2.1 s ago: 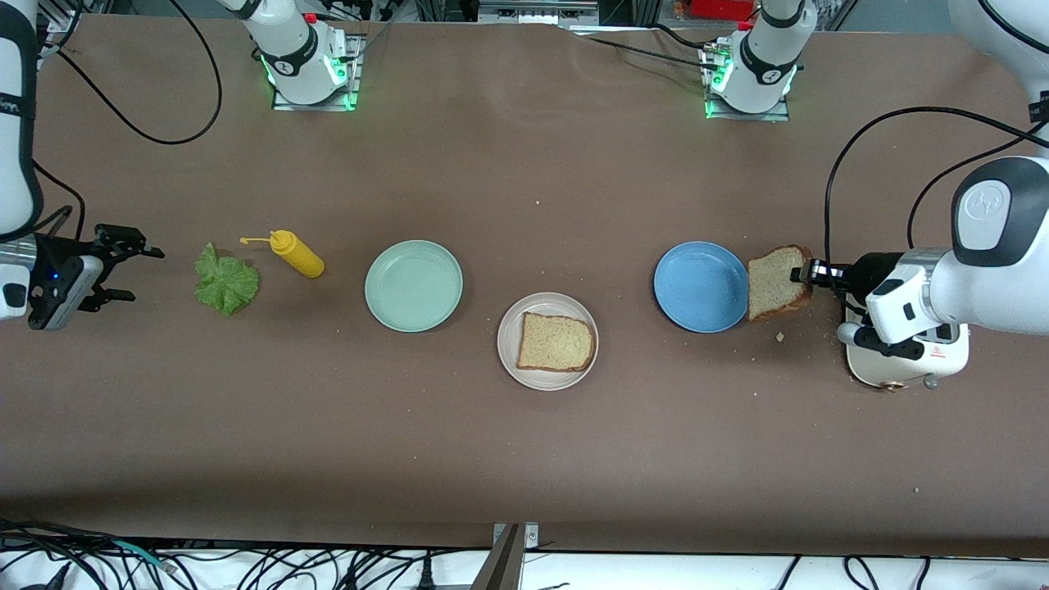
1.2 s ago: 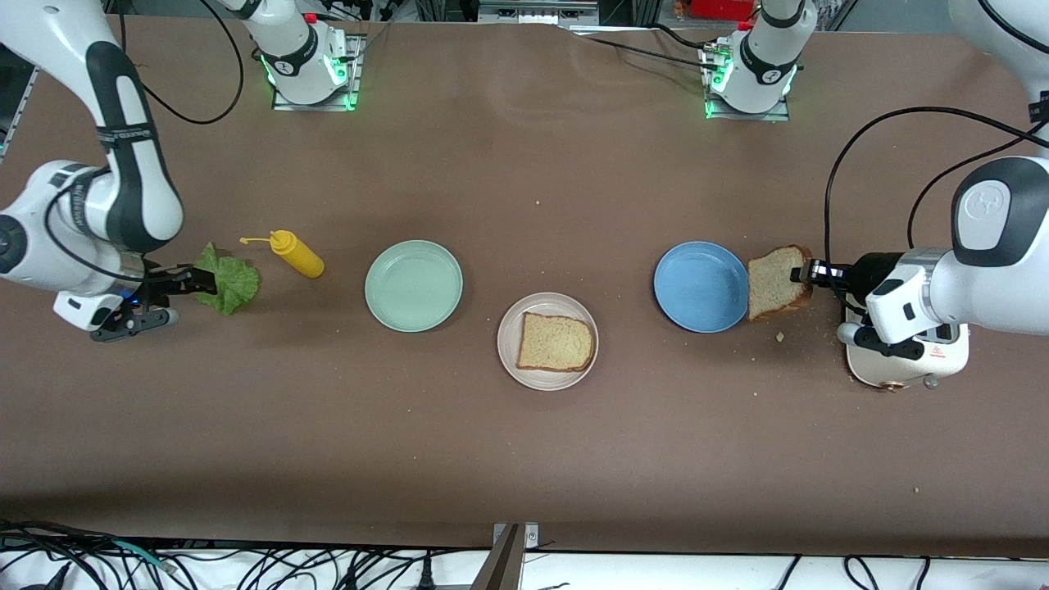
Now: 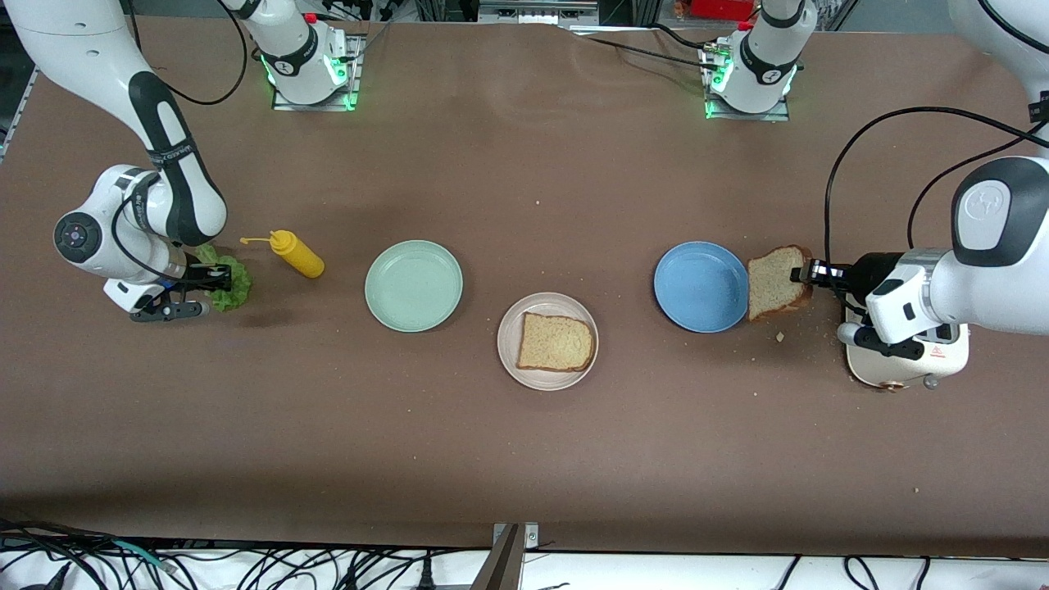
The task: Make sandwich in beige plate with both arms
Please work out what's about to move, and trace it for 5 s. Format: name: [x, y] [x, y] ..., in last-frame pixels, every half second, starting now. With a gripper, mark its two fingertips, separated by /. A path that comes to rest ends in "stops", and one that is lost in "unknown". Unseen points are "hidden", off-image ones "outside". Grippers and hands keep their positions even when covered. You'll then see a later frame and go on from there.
green lettuce leaf: [221, 279] [242, 271] [263, 264] [284, 256] [413, 282] [504, 315] [532, 329] [551, 342] [545, 352] stops
robot's right gripper: [215, 287]/[227, 286] [201, 290]/[204, 290] [156, 267]/[159, 266] [274, 267]/[277, 269] [403, 294]/[405, 297] [497, 323]/[498, 326] [532, 339]/[532, 342] [539, 341]/[539, 344] [535, 337]/[536, 357] [519, 320]/[523, 364] [416, 287]/[441, 331]

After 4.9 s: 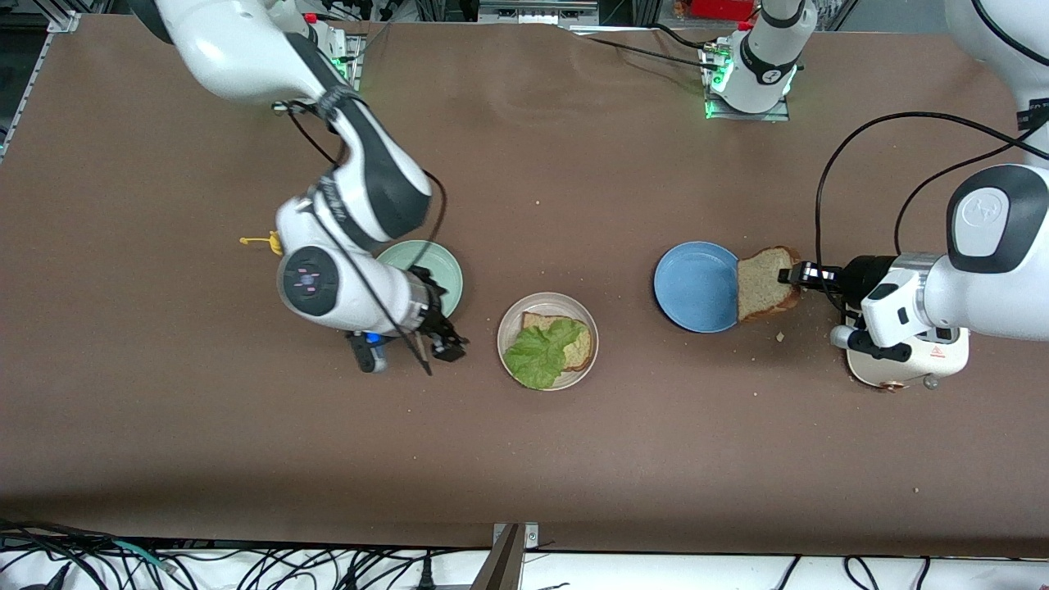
slice of bread: [767, 284] [712, 296] [658, 309] [575, 335] [559, 341] [554, 335] [539, 328] stops
robot's left gripper: [781, 275]/[784, 276] [737, 278]/[740, 279] [681, 297]/[682, 298] [599, 325]/[601, 326] [582, 333]/[583, 334] [579, 325]/[579, 326] [558, 317]/[559, 318] [557, 324]/[558, 325] [563, 325]/[569, 337] [585, 335]/[593, 353] [636, 348]/[659, 361]
robot's right gripper: [439, 293]/[459, 339] [260, 273]/[305, 304] [152, 269]/[212, 277] [131, 282]/[191, 279] [117, 280]/[178, 275] [118, 280]/[178, 273] [118, 279]/[179, 273] [111, 275]/[171, 270] stops

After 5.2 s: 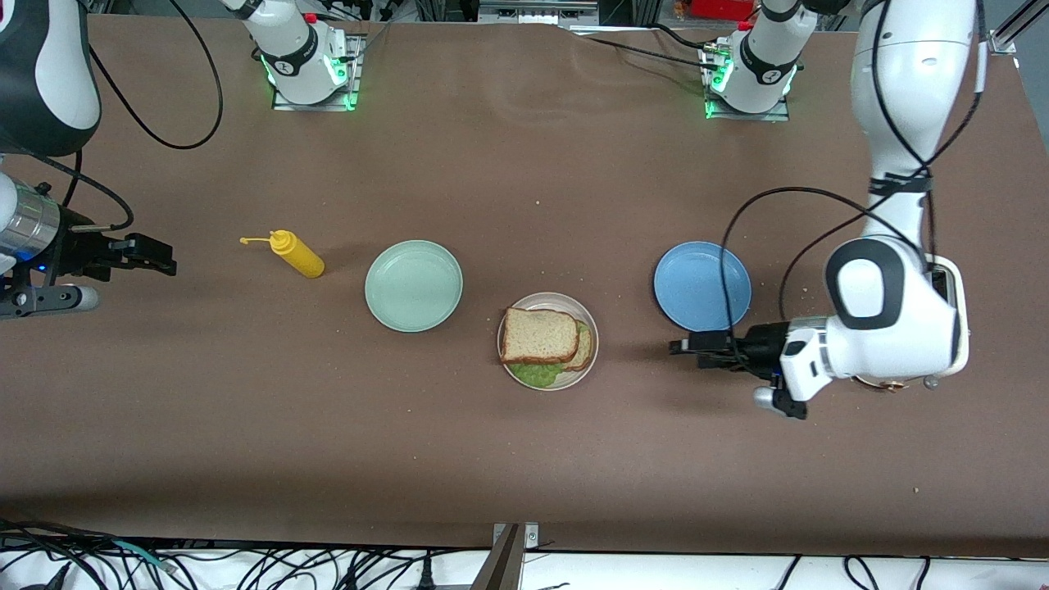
robot's left gripper: [669, 348]/[695, 361] [771, 319]/[813, 332] [838, 265]/[893, 275] [873, 243]/[929, 247] [884, 242]/[940, 244] [893, 238]/[951, 240] [892, 210]/[955, 213] [905, 166]/[974, 171] [899, 135]/[965, 141] [900, 151]/[968, 157] [902, 152]/[970, 158]

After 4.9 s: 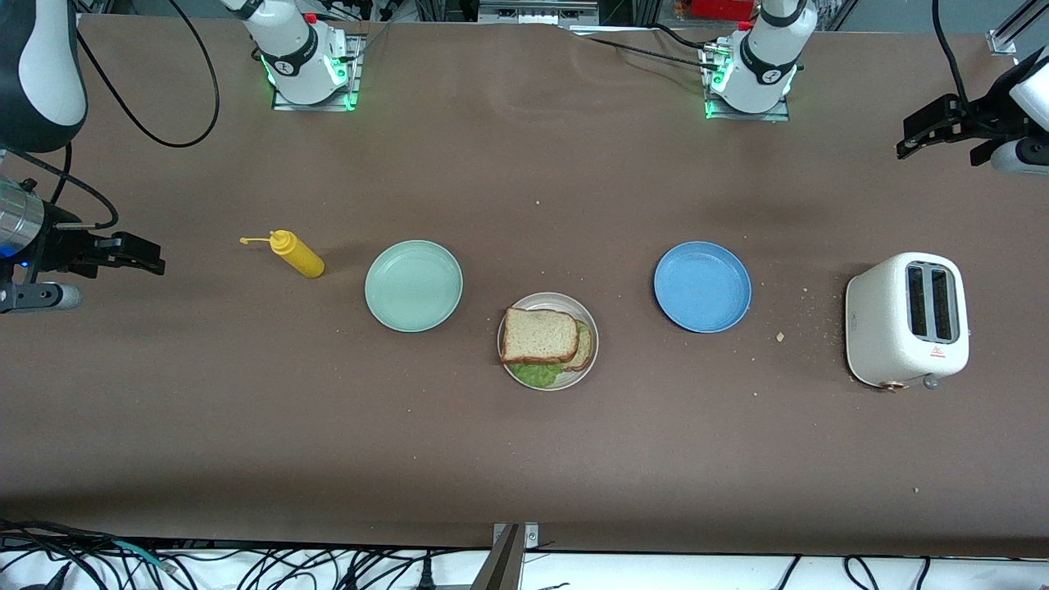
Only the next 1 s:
robot's left gripper: [902, 152]/[969, 158] [925, 154]/[993, 156] [950, 154]/[1018, 152]

